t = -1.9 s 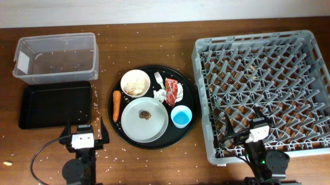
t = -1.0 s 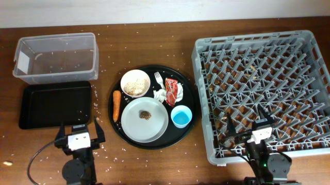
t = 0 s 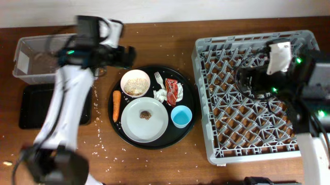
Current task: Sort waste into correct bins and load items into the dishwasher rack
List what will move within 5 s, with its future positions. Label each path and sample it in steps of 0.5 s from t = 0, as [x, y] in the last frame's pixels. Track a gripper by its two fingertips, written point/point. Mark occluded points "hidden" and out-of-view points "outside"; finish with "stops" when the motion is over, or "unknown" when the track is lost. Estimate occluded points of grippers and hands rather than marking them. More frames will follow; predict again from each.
pink bowl: [135, 83] [115, 82] [94, 80] [73, 86] [52, 91] [46, 87] [56, 83] [108, 59] [140, 81] stops
rice leftovers: [136, 86] [114, 85] [92, 83] [70, 94] [53, 110] stops
robot's left gripper: [110, 51]/[135, 56] [145, 85]/[150, 87] [141, 81]/[141, 81] [74, 83]/[74, 83] [43, 86]/[43, 86] [38, 83]/[38, 83] [41, 86]/[41, 86] [108, 57]/[108, 57] [149, 82]/[153, 84] [159, 95]/[171, 103] [171, 107]/[177, 113]
robot's right gripper: [234, 69]/[262, 64] [230, 72]/[253, 69] [230, 72]/[252, 69] [230, 72]/[252, 69] [230, 72]/[252, 69] [230, 73]/[251, 70] [230, 73]/[251, 70] [230, 73]/[251, 70] [230, 74]/[251, 71] [230, 74]/[251, 71] [230, 77]/[251, 74]

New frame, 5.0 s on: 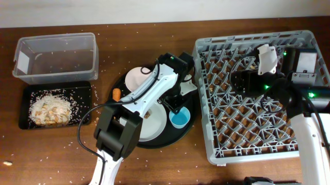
blue cup: [179, 117] [179, 117] [175, 90] [171, 52] [174, 45] [176, 44] [225, 54] [227, 73] [227, 76] stops
robot's left gripper: [171, 107]/[177, 113] [174, 110]/[174, 110] [167, 97]/[167, 97] [164, 46]/[164, 46] [168, 46]/[168, 46] [169, 48]/[171, 47] [147, 55]/[160, 57] [139, 56]/[154, 59] [137, 58]/[151, 61] [102, 58]/[119, 57] [94, 57]/[111, 56]
robot's right gripper: [230, 77]/[251, 74] [230, 77]/[251, 74] [230, 77]/[251, 74] [200, 42]/[209, 34] [173, 50]/[178, 40] [179, 46]/[183, 39] [226, 50]/[238, 53] [226, 66]/[241, 69] [219, 46]/[241, 49] [162, 64]/[176, 62] [148, 87]/[154, 87]

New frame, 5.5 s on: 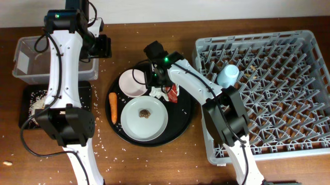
pink bowl: [134, 83] [133, 85] [218, 23] [245, 36] [234, 50] [222, 54] stops
pale grey plate: [144, 119] [145, 121] [145, 121] [145, 121] [145, 121] [145, 121] [145, 121] [145, 121] [144, 121] [132, 112] [106, 91]
robot's left gripper: [94, 56]/[111, 55] [94, 56]/[111, 55] [94, 53]/[111, 52] [94, 52]/[111, 51] [94, 50]/[111, 49] [94, 50]/[111, 49] [109, 64]/[127, 66] [164, 122]/[175, 127] [167, 124]/[173, 127] [164, 126]/[164, 126] [154, 89]/[154, 89]
robot's right gripper: [147, 84]/[159, 83] [146, 84]/[147, 84] [243, 17]/[243, 17] [252, 29]/[252, 28] [238, 39]/[242, 35] [216, 44]/[232, 28] [187, 56]/[211, 43] [230, 46]/[256, 47] [230, 51]/[256, 51] stops

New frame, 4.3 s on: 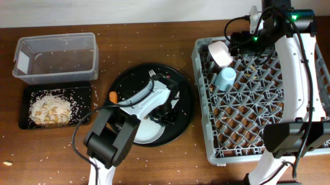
pale grey plate: [142, 121] [117, 99] [88, 81] [70, 75] [122, 78] [147, 99] [147, 98] [147, 98] [142, 103] hidden hidden
brown food scrap: [143, 115] hidden hidden hidden hidden [53, 92] hidden hidden hidden hidden hidden
robot's left gripper: [164, 126]/[166, 126] [164, 108]/[164, 108] [103, 76]/[103, 76] [61, 71]/[61, 71] [148, 81]/[148, 81] [157, 97]/[167, 102] [99, 59]/[114, 56] [98, 59]/[114, 56] [97, 59]/[113, 56] [97, 56]/[113, 53] [97, 54]/[113, 51]
robot's right gripper: [230, 51]/[256, 51] [229, 50]/[256, 50] [229, 50]/[256, 50] [229, 53]/[256, 53] [229, 53]/[256, 53] [229, 52]/[255, 53] [162, 98]/[179, 98] [158, 107]/[167, 108] [163, 107]/[164, 107] [268, 45]/[269, 45] [286, 47]/[286, 47]

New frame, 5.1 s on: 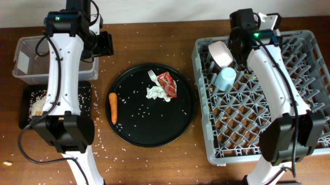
white plastic fork: [159, 86] [159, 86] [159, 86] [159, 86] [159, 86] [159, 86] [159, 85] [160, 85] [160, 84] [180, 77] [214, 71]
red wrapper: [168, 84] [168, 84] [168, 84] [168, 84] [163, 75] [124, 57] [76, 52] [73, 56] [71, 59] [69, 62] [69, 62]
crumpled white napkin: [160, 91] [160, 91] [160, 91] [160, 91] [157, 84] [125, 66] [82, 57] [81, 59] [80, 61] stops
robot's left gripper: [97, 54]/[113, 51] [97, 54]/[113, 51] [100, 57]/[119, 55] [168, 85]/[180, 103] [171, 92]/[171, 92] [122, 34]/[122, 34] [67, 44]/[92, 43] [51, 45]/[80, 39] [52, 50]/[81, 44] stops
robot's right gripper: [280, 48]/[280, 48] [257, 50]/[280, 50] [176, 58]/[198, 55] [228, 52]/[250, 58] [228, 52]/[250, 58] [228, 53]/[250, 58] [211, 52]/[232, 54] [147, 88]/[161, 81] [158, 83]/[159, 83] [175, 59]/[175, 59] [207, 65]/[219, 64]

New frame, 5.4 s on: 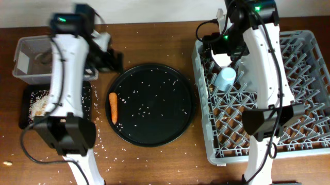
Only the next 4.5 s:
carrot: [113, 108] [115, 107] [110, 96] [82, 97] [71, 103] [79, 103] stops
robot's left gripper: [95, 73]/[121, 70] [109, 108]/[131, 105] [118, 111]/[122, 110] [52, 92]/[57, 90] [66, 110]/[76, 103] [33, 83]/[57, 63] stops
robot's right gripper: [204, 56]/[229, 54] [204, 56]/[229, 54] [204, 56]/[229, 54] [204, 56]/[229, 54] [204, 56]/[230, 54] [228, 43]/[263, 38] [225, 25]/[261, 19] [243, 60]/[277, 55] [230, 113]/[257, 109] [230, 113]/[257, 109]

